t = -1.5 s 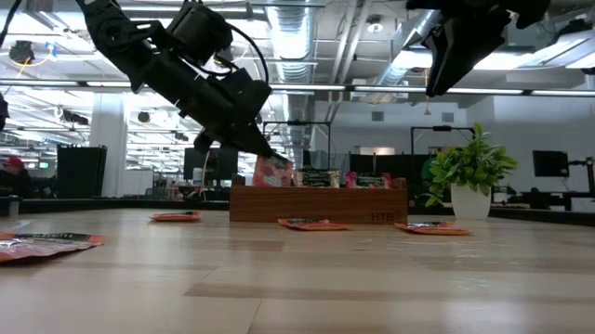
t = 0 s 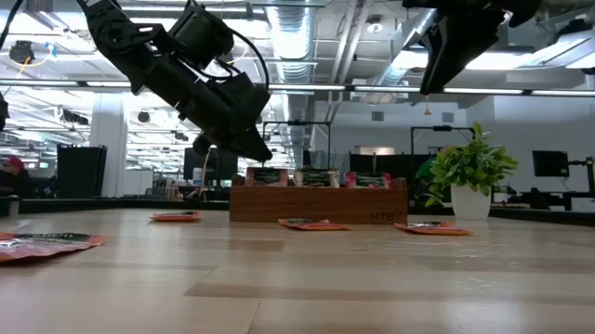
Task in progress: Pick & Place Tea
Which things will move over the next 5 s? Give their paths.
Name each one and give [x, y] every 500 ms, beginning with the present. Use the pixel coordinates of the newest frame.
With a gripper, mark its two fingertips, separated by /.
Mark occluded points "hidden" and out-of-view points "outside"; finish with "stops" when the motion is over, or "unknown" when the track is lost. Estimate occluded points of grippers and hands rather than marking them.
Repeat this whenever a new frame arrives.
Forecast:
orange tea packet: [176, 216] [176, 216] [176, 216] [176, 216] [176, 216] [176, 216] [182, 215] [185, 211] [172, 195] [229, 122] [263, 119]
robot's left gripper: [268, 158]/[271, 156] [261, 113]/[267, 107] [178, 149]/[183, 145] [179, 196]/[182, 197] [183, 195]/[185, 197] [183, 198]/[185, 199] [180, 222]/[181, 224] [173, 227]/[173, 227] [173, 195]/[173, 195] [226, 126]/[226, 126] [261, 114]/[261, 114]
robot's right gripper: [430, 93]/[424, 96] [430, 93]/[424, 95] [429, 93]/[424, 95] [422, 88]/[416, 91] [416, 100]/[410, 103] [407, 96]/[402, 100] [402, 94]/[397, 97] [403, 101]/[399, 103] [416, 60]/[416, 66] [438, 46]/[436, 56] [449, 58]/[445, 68]

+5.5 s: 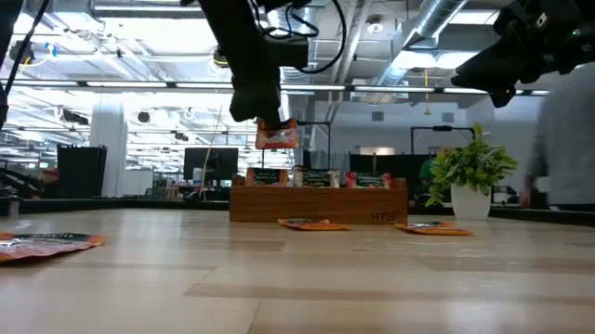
orange tea packet: [277, 134] [270, 162] [266, 176] [266, 179] [266, 184] stops
orange tea packet: [39, 246] [39, 246] [39, 246] [39, 246] [39, 246] [39, 246] [39, 246] [39, 246] [39, 246] [45, 240] [56, 230]
robot's left gripper: [278, 125]/[278, 125] [272, 145]/[272, 145] [267, 160]/[267, 160] [268, 165]/[268, 165] [267, 162]/[267, 168] [266, 116]/[265, 122] [168, 122]/[162, 117] [104, 175]/[90, 176] [68, 203]/[48, 206] [53, 231]/[30, 235] [30, 248]/[16, 251]

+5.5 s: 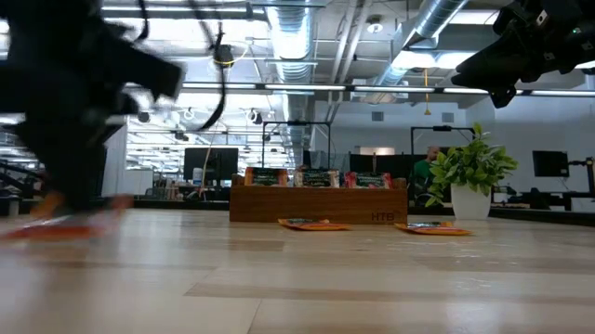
orange tea packet: [67, 221] [144, 203] [221, 184] [268, 173] [270, 171] [268, 174] [267, 177] [266, 181] [267, 185] stops
robot's left gripper: [71, 213]/[71, 213] [225, 132]/[225, 132] [266, 147]/[266, 147] [270, 163]/[270, 163] [270, 159]/[270, 159] [270, 158]/[270, 158] [268, 158]/[267, 163] [266, 153]/[264, 161] [275, 133]/[273, 142] [282, 115]/[281, 124] [330, 124]/[333, 120]

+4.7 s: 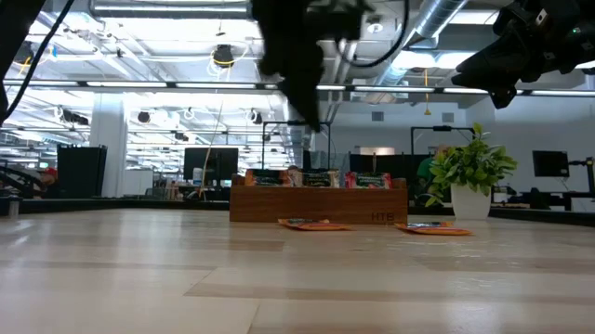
orange tea packet: [312, 225] [305, 225] [298, 226] [287, 227] [260, 228] [244, 229] [244, 229] [244, 228] [246, 214] [249, 190] [267, 152]
robot's left gripper: [312, 127]/[312, 132] [334, 152]/[338, 149] [314, 199]/[319, 200] [268, 227]/[271, 229] [268, 155]/[272, 153] [249, 166]/[255, 166] [234, 199]/[233, 204] [239, 209]/[239, 217] [230, 229]/[230, 236] [233, 210]/[233, 210] [271, 120]/[271, 120]

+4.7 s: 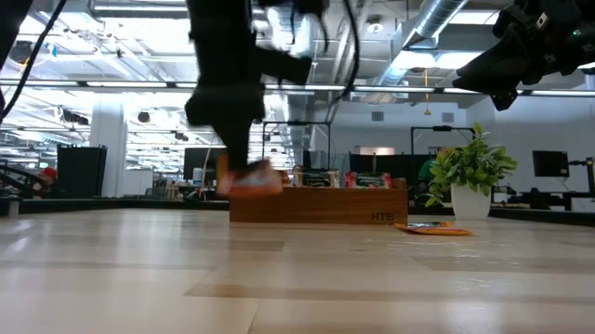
orange tea packet: [250, 180] [278, 133] [262, 162] [265, 170] [267, 177] [267, 177] [267, 186] stops
orange tea packet: [432, 228] [432, 228] [432, 228] [432, 228] [432, 228] [432, 228] [432, 228] [432, 228] [432, 228] [432, 228] [418, 228]
robot's left gripper: [238, 173]/[238, 173] [272, 120]/[272, 120] [260, 143]/[260, 143] [263, 153]/[263, 153] [266, 160]/[266, 160] [266, 161]/[266, 161] [267, 158]/[265, 164] [285, 116]/[284, 125] [411, 84]/[417, 80] [439, 173]/[447, 175] [415, 220]/[422, 226]

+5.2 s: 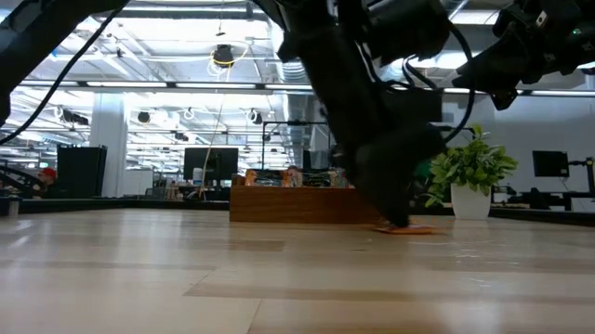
orange tea packet: [403, 228] [321, 229] [320, 230] [287, 230] [254, 229] [238, 229] [246, 230] [255, 230] [259, 230] [257, 229] [254, 228]
robot's left gripper: [385, 236]/[391, 241] [288, 193]/[290, 197] [360, 167]/[362, 169] [330, 214]/[328, 218] [284, 234]/[283, 238] [222, 221]/[225, 226] [254, 139]/[255, 140] [267, 194]/[264, 199] [275, 203]/[271, 206] [280, 208]/[276, 210] [266, 232]/[262, 234]

